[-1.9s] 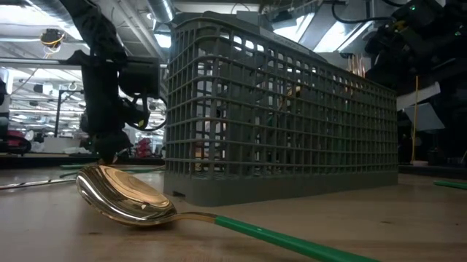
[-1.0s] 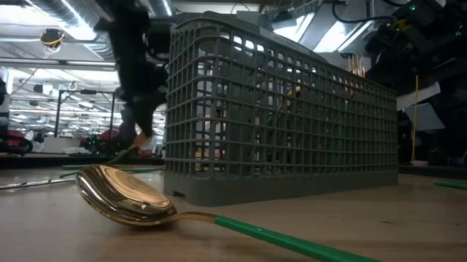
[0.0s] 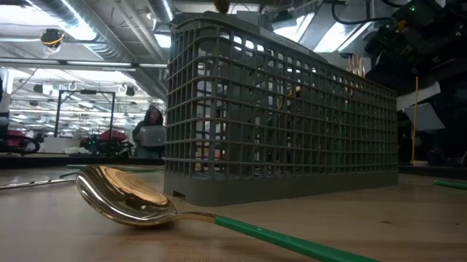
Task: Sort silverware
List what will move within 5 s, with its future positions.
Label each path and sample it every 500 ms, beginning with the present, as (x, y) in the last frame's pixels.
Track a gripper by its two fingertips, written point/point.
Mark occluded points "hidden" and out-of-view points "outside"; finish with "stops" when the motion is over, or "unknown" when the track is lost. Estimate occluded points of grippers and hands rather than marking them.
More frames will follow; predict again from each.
gold spoon with green handle: (228, 13) hidden (294, 11) (284, 44) (287, 80) (296, 111) (291, 123) stops
gold spoon with green handle: (204, 217) (204, 217) (204, 217) (204, 217) (204, 217) (204, 217) (204, 217) (204, 217) (204, 217) (208, 217) (226, 218)
robot's left gripper: outside outside outside outside (281, 7)/outside outside outside (98, 44)/(109, 28) (82, 141)/(98, 127) (79, 180)/(97, 166) (84, 192)/(99, 179)

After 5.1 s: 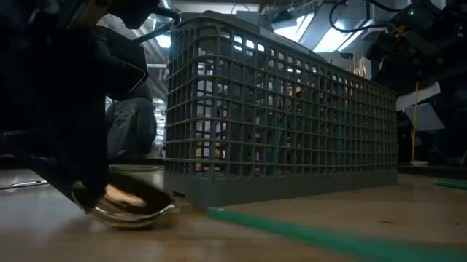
gold spoon with green handle: (230, 218) (251, 144) (272, 69) (285, 25) hidden hidden (250, 42) (251, 57) (254, 81) (255, 89) (255, 89)
gray cutlery basket: (276, 115) (276, 115) (276, 115) (279, 116) (283, 117) stops
robot's left gripper: (86, 193)/(95, 185) (105, 162)/(106, 161) (179, 94)/(179, 94) outside outside outside outside outside outside (185, 7)/(182, 2) (180, 45)/(179, 43)
robot's right gripper: (359, 94)/(356, 101) (359, 94)/(356, 101) (359, 94)/(356, 101) (359, 94)/(356, 101) (361, 75)/(359, 84) (377, 20)/(373, 35) (377, 16)/(374, 32) (373, 21)/(372, 36) (375, 14)/(372, 29) (406, 20)/(405, 36) (395, 7)/(393, 24)

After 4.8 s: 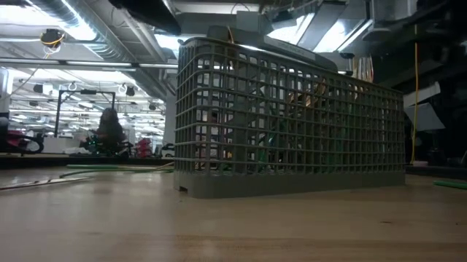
gold knife with green handle: (458, 186) (458, 186) (458, 186) (458, 186) (458, 186) (458, 186) (458, 186) (458, 186) (458, 186) (448, 186) (448, 186)
robot's left gripper: (180, 34)/(179, 32) (173, 62)/(173, 62) (170, 68)/(171, 68) (170, 69)/(171, 68) (170, 69)/(171, 68) (167, 70)/(167, 71) (167, 70)/(168, 71) (167, 70)/(168, 70) (167, 71)/(167, 71) (146, 93)/(145, 94) (138, 118)/(136, 119)
robot's right gripper: (405, 24)/(405, 40) (386, 6)/(384, 24) (370, 6)/(366, 21) outside outside/(432, 5) outside outside outside outside outside outside

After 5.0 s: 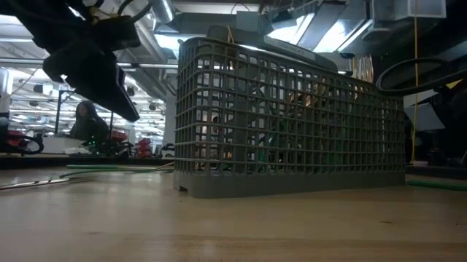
gold knife with green handle: (448, 186) (455, 185) (463, 180) hidden (452, 73) (452, 70) (446, 57) (438, 41) (438, 41) (441, 44) (440, 50)
robot's left gripper: (138, 118)/(136, 119) (141, 110)/(138, 109) (143, 113)/(140, 111) (145, 111)/(142, 108) stops
robot's right gripper: outside outside outside outside outside outside outside (466, 24)/(465, 27) (462, 21)/(461, 24) (461, 26)/(460, 30) (461, 41)/(461, 43)

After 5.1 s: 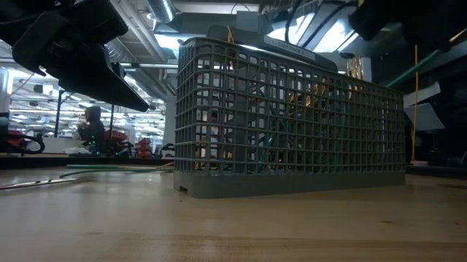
gold knife with green handle: (439, 51) (430, 51) (419, 54) (396, 65) (377, 74) (372, 84) (373, 88) (374, 90) stops
robot's right gripper: (451, 44)/(452, 47) (435, 44)/(437, 46) (414, 61)/(417, 63) (383, 79)/(386, 81) (366, 82)/(371, 85) (365, 86)/(370, 88) (371, 83)/(376, 85) (392, 68)/(396, 70) (441, 37)/(443, 40) outside outside

